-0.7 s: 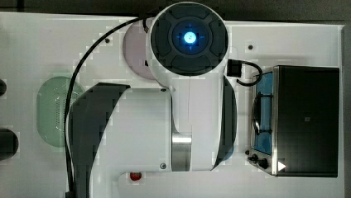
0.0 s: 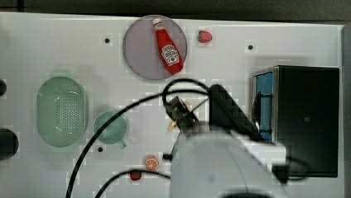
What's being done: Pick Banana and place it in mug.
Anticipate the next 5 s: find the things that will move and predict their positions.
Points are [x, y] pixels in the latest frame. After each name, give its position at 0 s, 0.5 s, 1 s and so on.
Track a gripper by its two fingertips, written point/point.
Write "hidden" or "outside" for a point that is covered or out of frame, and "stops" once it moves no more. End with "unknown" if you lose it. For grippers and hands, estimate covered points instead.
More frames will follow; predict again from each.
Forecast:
peeled yellow banana: [180, 118] [180, 118] hidden hidden hidden hidden hidden [194, 111] [177, 111] [137, 121] [107, 130]
gripper: [206, 144]/[180, 110] [194, 128]/[172, 110] [193, 132]/[170, 126] [192, 120]/[170, 117] [189, 128]/[169, 125] [183, 119]/[173, 118] [188, 121]/[179, 120] [197, 119]/[184, 116] [200, 123]/[183, 120] [136, 129]/[122, 125] [90, 133]/[79, 129]

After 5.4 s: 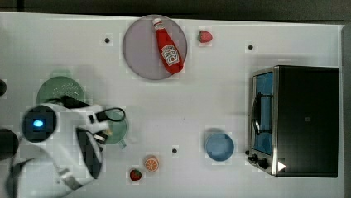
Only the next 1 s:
peeled yellow banana: [103, 130] [112, 124] hidden
gripper: [95, 135]/[83, 130] [108, 134]/[96, 128] [109, 129]/[86, 117]

